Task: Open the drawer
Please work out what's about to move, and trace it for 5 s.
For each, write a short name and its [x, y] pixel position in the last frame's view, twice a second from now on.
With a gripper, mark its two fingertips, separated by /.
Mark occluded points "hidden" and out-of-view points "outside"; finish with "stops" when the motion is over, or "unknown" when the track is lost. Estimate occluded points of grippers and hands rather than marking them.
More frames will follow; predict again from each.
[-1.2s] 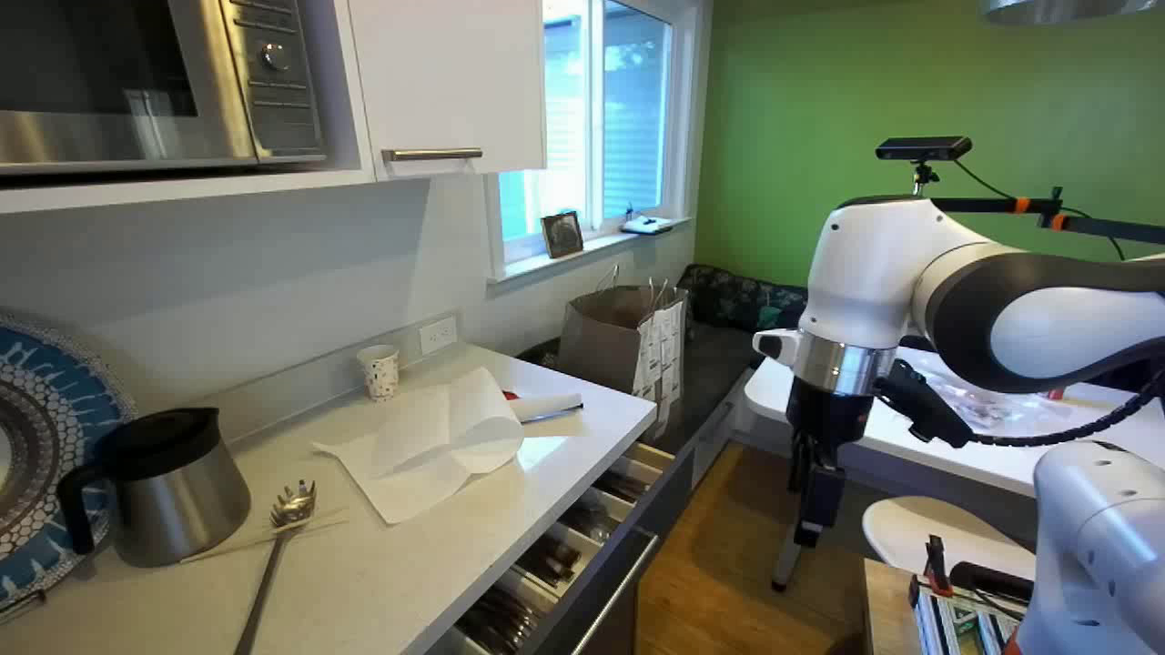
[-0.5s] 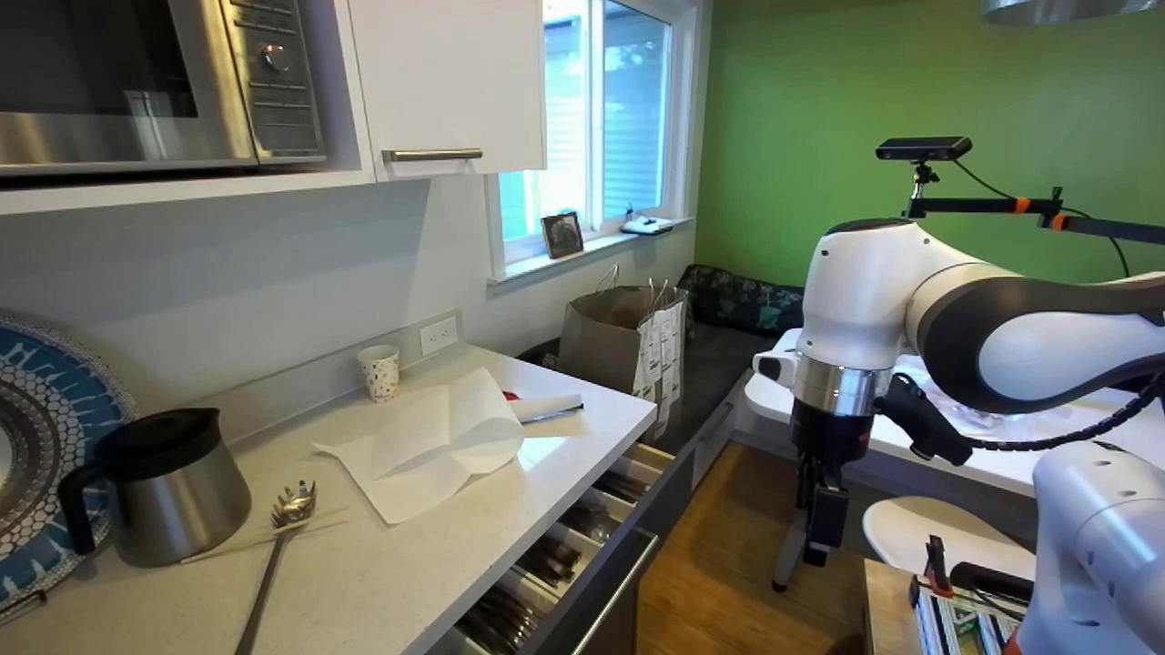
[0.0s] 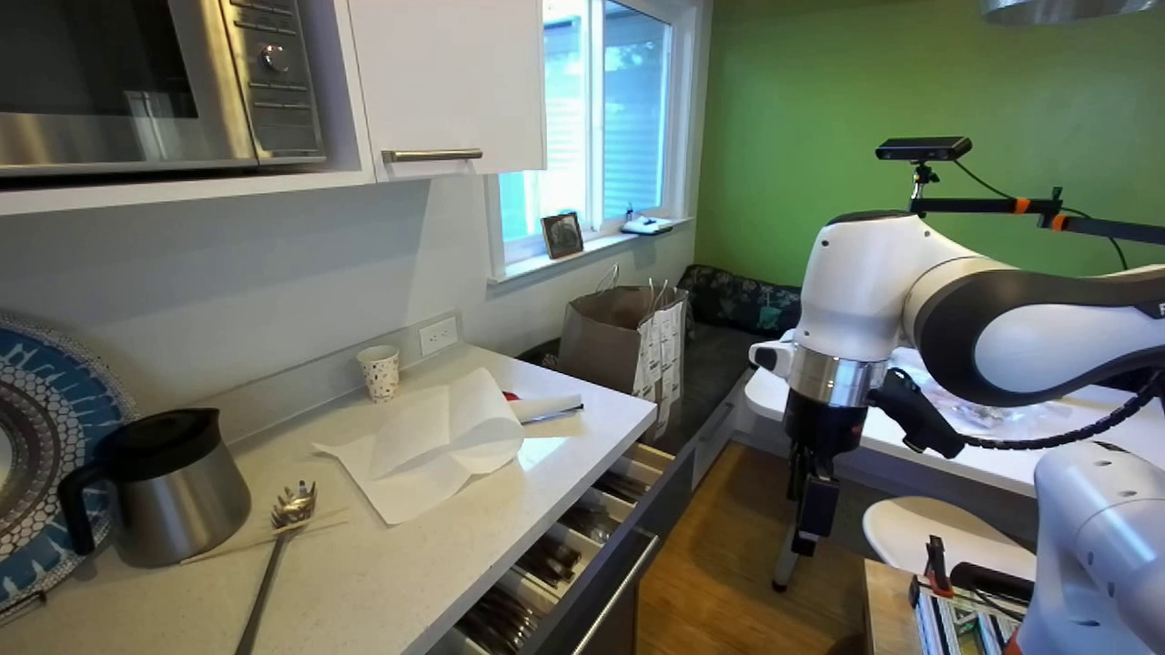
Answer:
gripper: [792, 501]/[799, 550] [708, 479]/[698, 521] [646, 499]/[629, 528] [607, 535]/[603, 540] [585, 546]/[584, 547] [582, 545]/[582, 545] [574, 547]/[573, 547] [564, 565]/[564, 566] [554, 573]/[554, 573] [554, 601]/[554, 601] [562, 640]/[562, 641]

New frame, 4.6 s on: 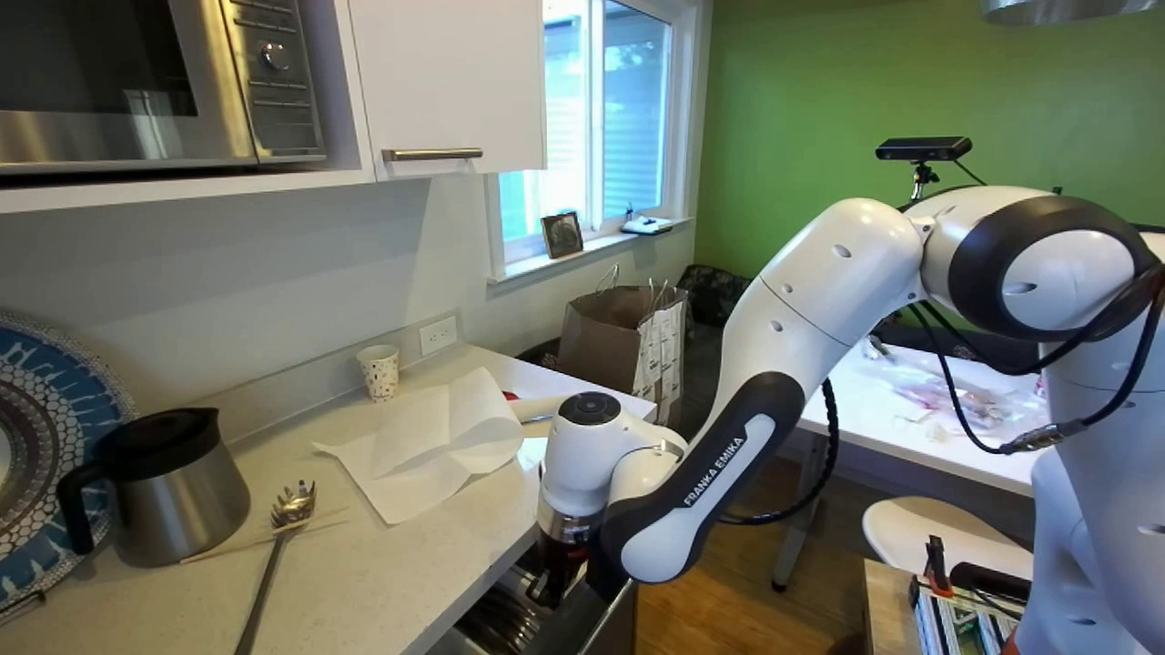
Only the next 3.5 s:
dark cutlery drawer: [570, 562] [590, 569] [618, 577] [638, 583] [651, 587] stops
gripper: [553, 605]/[553, 606] [570, 653]/[570, 653] outside outside outside outside [576, 628]/outside [600, 579]/[562, 650]

